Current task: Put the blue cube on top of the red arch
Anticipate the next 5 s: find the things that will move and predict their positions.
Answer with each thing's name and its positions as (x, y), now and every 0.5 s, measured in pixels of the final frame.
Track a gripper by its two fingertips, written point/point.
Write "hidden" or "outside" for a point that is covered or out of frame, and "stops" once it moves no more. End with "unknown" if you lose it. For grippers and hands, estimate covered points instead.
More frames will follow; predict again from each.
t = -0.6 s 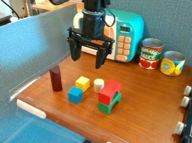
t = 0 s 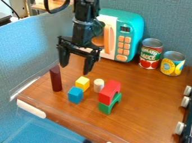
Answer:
blue cube: (75, 95) (75, 95) (75, 95) (75, 95) (75, 95) (75, 95) (75, 88) (87, 79) (107, 77) (106, 85) (104, 87)
black robot gripper: (63, 67)/(85, 75) (63, 73)/(85, 80) (63, 79)/(84, 86) (63, 85)/(83, 91) (63, 90)/(83, 96) (64, 94)/(82, 99) (66, 88)/(80, 92) (78, 79)/(92, 83) (96, 76)/(110, 81) (95, 83)/(110, 89) (94, 86)/(108, 91)

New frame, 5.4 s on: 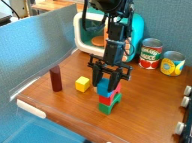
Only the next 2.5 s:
black robot gripper: (95, 87)/(109, 92) (96, 86)/(111, 91) (96, 84)/(113, 90) (95, 80)/(116, 87) (79, 69)/(100, 76) (63, 59)/(85, 65)

